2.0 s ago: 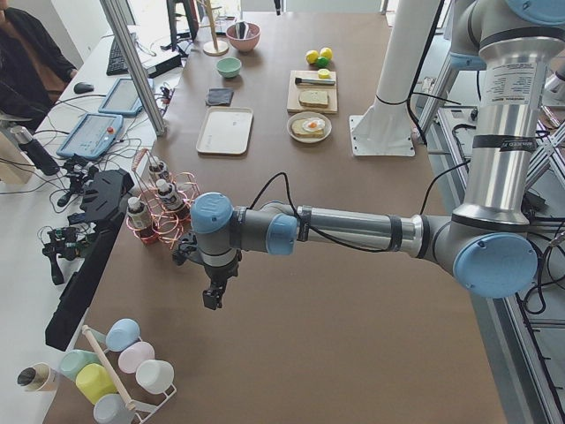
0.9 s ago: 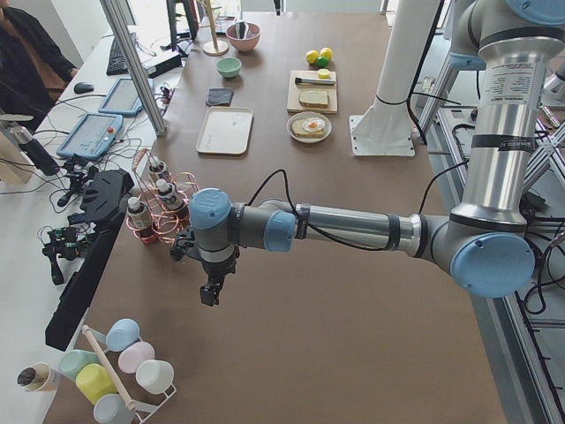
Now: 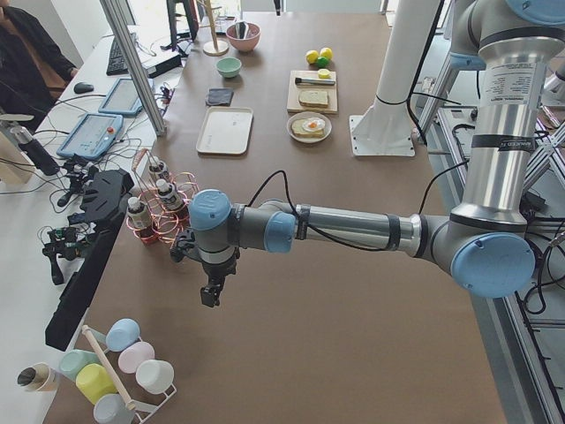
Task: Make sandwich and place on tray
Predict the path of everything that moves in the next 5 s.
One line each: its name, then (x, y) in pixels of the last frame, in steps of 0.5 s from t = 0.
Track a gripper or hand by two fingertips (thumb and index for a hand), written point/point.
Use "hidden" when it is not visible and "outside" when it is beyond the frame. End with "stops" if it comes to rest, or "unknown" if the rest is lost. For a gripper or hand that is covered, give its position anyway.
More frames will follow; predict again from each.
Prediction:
robot's left gripper: (216, 303)/(232, 275) (217, 303)/(232, 275) (217, 304)/(232, 275) (217, 304)/(232, 275) (216, 303)/(232, 275) (216, 302)/(232, 274) (215, 301)/(231, 273) (213, 299)/(229, 271) (209, 288)/(226, 262) (193, 248)/(213, 227) (198, 217)/(211, 195)
robot's right gripper: (278, 18)/(276, 11) (278, 18)/(276, 11) (278, 18)/(276, 11) (278, 18)/(276, 11) (278, 18)/(276, 11) (277, 18)/(276, 11) (277, 18)/(275, 11) (277, 18)/(275, 11) (274, 16)/(271, 9) (267, 11)/(263, 4) (260, 11)/(257, 3)

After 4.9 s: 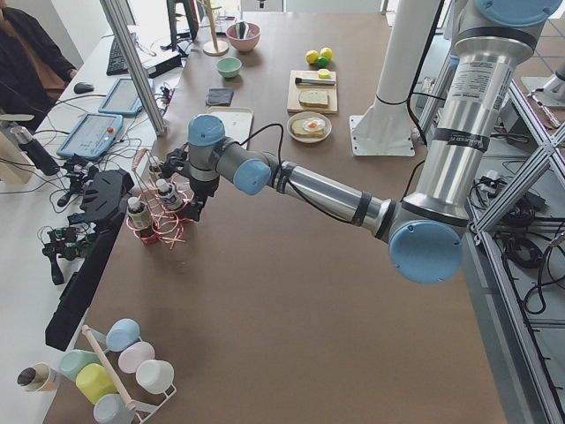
robot's left gripper: (196, 220)/(210, 198) (211, 194)/(222, 173) (221, 172)/(231, 152) (233, 160)/(237, 138) (232, 156)/(236, 134) (232, 152)/(236, 131) stops
robot's right gripper: (260, 11)/(257, 3) (259, 17)/(257, 10) (257, 25)/(255, 19) (254, 30)/(254, 25) (259, 44)/(259, 40) (274, 59)/(272, 56) (289, 73)/(288, 69) (302, 84)/(301, 80) (311, 90)/(310, 85) (314, 94)/(313, 89) (314, 96)/(313, 91)

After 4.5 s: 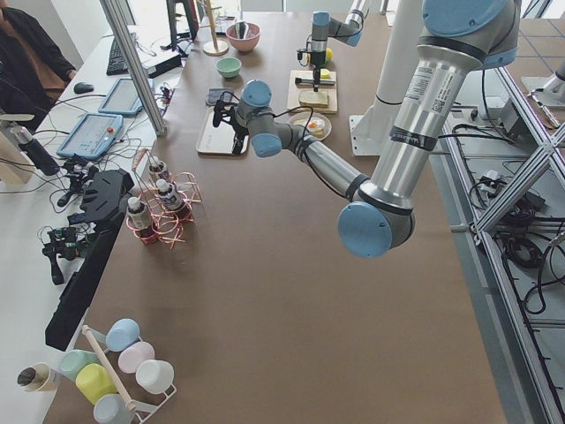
plain bread slice: (313, 98) (313, 98) (313, 98) (312, 98) (308, 97) (304, 96) (306, 105) (309, 115) (309, 117) stops
robot's right gripper: (314, 94)/(313, 90) (314, 96)/(313, 91) (314, 96)/(313, 94) (313, 93)/(313, 92) (310, 84)/(310, 84) (305, 88)/(305, 88) (304, 101)/(304, 101) (309, 108)/(309, 108) stops

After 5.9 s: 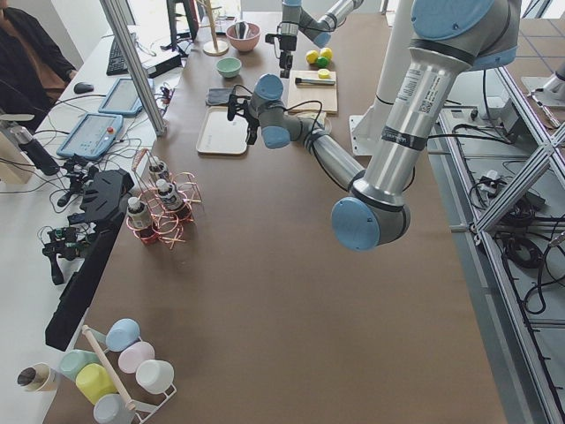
robot's left gripper: (248, 141)/(250, 120) (266, 137)/(267, 116) (281, 137)/(281, 118) (292, 143)/(293, 126) (302, 144)/(302, 130) (307, 144)/(307, 130) (310, 147)/(311, 133) (311, 148)/(311, 136) (312, 148)/(312, 138) (312, 146)/(312, 138) (309, 139)/(309, 139)
robot's right gripper: (280, 80)/(284, 80) (266, 63)/(270, 61) (261, 47)/(262, 41) (265, 37)/(264, 30) (267, 22)/(265, 15) (268, 16)/(266, 8) (272, 17)/(270, 10) stops

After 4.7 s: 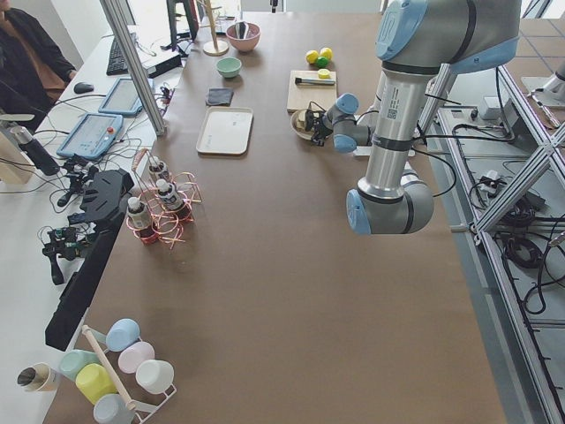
plain bread slice: (313, 118) (306, 116) (298, 114) (278, 108) (259, 101) (241, 98) (230, 105) (225, 111) (225, 117) stops
round white plate: (312, 125) (305, 122) (298, 119) (278, 113) (259, 107) (241, 104) (229, 111) (224, 118) (224, 124) stops
bread slice with fried egg: (312, 125) (305, 122) (297, 119) (278, 114) (258, 108) (240, 105) (228, 112) (223, 118) (223, 124) stops
robot's left gripper: (312, 143)/(312, 141) (308, 139)/(308, 138) (300, 137)/(300, 136) (293, 129)/(293, 129) (278, 118)/(277, 118) (253, 120)/(253, 120) (239, 126)/(238, 126) (236, 134)/(236, 133) (236, 137)/(236, 137) (236, 139)/(235, 138) (238, 140)/(231, 128)

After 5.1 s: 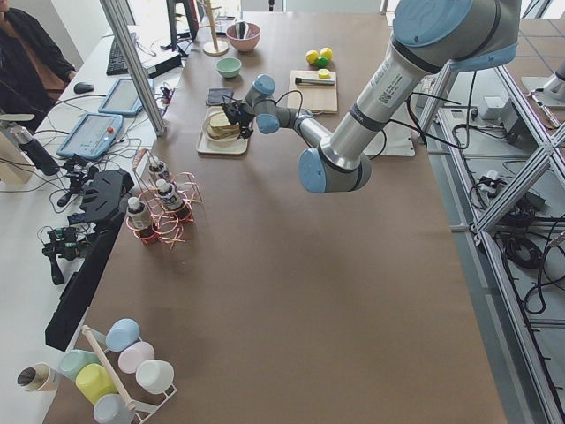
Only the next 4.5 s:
hand on the left: outside outside outside outside outside (56, 63)/(60, 68) (55, 73)/(58, 78) (55, 88)/(57, 93) (56, 100)/(56, 104) outside
hand on the right: (72, 74)/(76, 75) (72, 74)/(76, 75) (72, 74)/(76, 75) (73, 72)/(78, 73) (79, 66)/(83, 65) (84, 60)/(89, 57) (80, 53)/(86, 54) (78, 45)/(83, 49) (77, 40)/(81, 44) outside
robot's left gripper: (238, 139)/(231, 125) (236, 136)/(229, 117) (233, 140)/(229, 120) (241, 152)/(240, 132) (245, 170)/(245, 148) (246, 200)/(251, 178) (255, 255)/(265, 231) (262, 303)/(273, 276) (269, 320)/(279, 290) (270, 299)/(280, 269)
robot's right gripper: (270, 14)/(269, 6) (270, 14)/(269, 7) (271, 13)/(270, 6) (271, 11)/(271, 4) (272, 11)/(272, 4) (273, 19)/(272, 10) (274, 17)/(274, 9) (280, 15)/(280, 8) (285, 10)/(284, 4) (285, 10)/(284, 3)

